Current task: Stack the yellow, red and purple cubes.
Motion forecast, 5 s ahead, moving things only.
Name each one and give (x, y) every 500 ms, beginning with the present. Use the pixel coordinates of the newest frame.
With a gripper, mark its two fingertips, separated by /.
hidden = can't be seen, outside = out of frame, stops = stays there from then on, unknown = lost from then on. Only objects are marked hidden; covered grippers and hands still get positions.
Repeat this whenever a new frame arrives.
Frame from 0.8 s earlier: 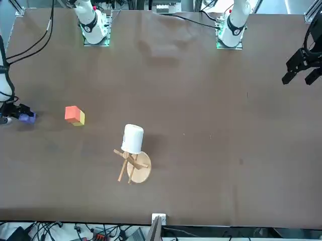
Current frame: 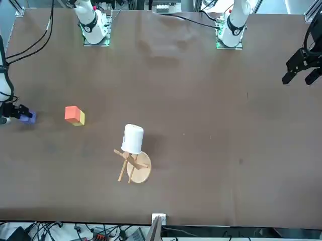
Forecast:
purple cube: (28, 117) (26, 115) (23, 112) (31, 108) (46, 107) (53, 109) (58, 110) (62, 109) (63, 109) stops
left gripper: (32, 116)/(21, 118) (30, 113)/(18, 116) (27, 110)/(15, 113) (35, 106)/(23, 109) (50, 105)/(38, 108) (57, 107)/(45, 109) (62, 108)/(51, 110) (66, 107)/(54, 109) (68, 107)/(56, 109) stops

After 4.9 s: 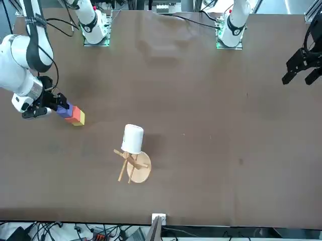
left gripper: (69, 107)/(57, 110) (70, 108)/(57, 110) (71, 108)/(57, 110) (71, 108)/(57, 110) (71, 108)/(57, 110) (69, 106)/(54, 109) (61, 98)/(46, 101) (46, 78)/(29, 83) (34, 69)/(14, 71) (27, 63)/(5, 60) (30, 70)/(8, 67)

